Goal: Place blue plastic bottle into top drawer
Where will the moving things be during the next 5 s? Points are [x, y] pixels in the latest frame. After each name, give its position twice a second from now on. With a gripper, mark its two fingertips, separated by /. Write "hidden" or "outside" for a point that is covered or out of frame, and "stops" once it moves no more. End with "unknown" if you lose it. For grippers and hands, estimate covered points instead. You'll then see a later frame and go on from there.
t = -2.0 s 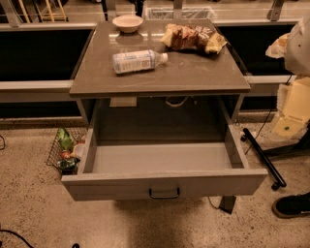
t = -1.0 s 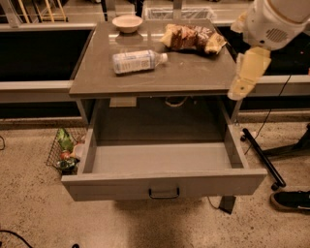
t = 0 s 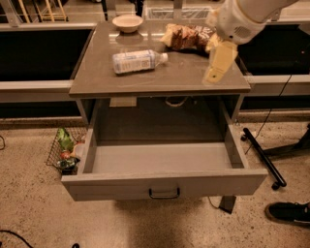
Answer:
robot gripper with yellow fingers: [208, 82]/[207, 21] [184, 70]/[183, 14] [168, 65]/[169, 14] [156, 64]/[160, 18] [144, 64]/[151, 22] [138, 69]/[146, 28] [132, 74]/[141, 34] [128, 77]/[140, 39] [127, 79]/[139, 42] [127, 74]/[135, 48] [128, 71]/[133, 51]

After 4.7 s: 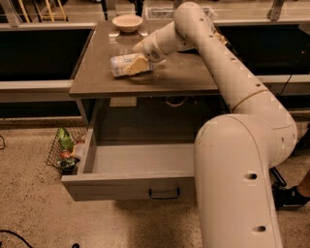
plastic bottle with blue and white label: [137, 64] [137, 65] [137, 66] [136, 68] [135, 69] [135, 75] [132, 88] [132, 103] [132, 123] [133, 135] [135, 141]
robot gripper with yellow fingers: [127, 72]/[134, 50] [128, 71]/[133, 52] [129, 70]/[133, 53] [129, 71]/[131, 56] [127, 73]/[130, 57] [126, 80]/[129, 64] [124, 93]/[127, 77] [124, 108]/[127, 92] [125, 128]/[128, 112] [125, 140]/[128, 125] [127, 145]/[130, 131]

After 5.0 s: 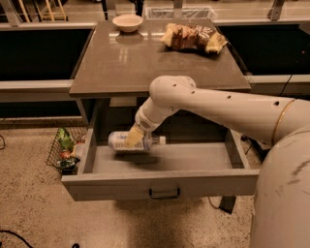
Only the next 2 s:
plastic bottle with blue and white label: [135, 141] [134, 144] [133, 147] [133, 145] [137, 142]
robot gripper with yellow fingers: [127, 145]/[130, 131] [126, 147]/[130, 133] [125, 150]/[129, 136] [125, 149]/[131, 133] [125, 153]/[136, 127]

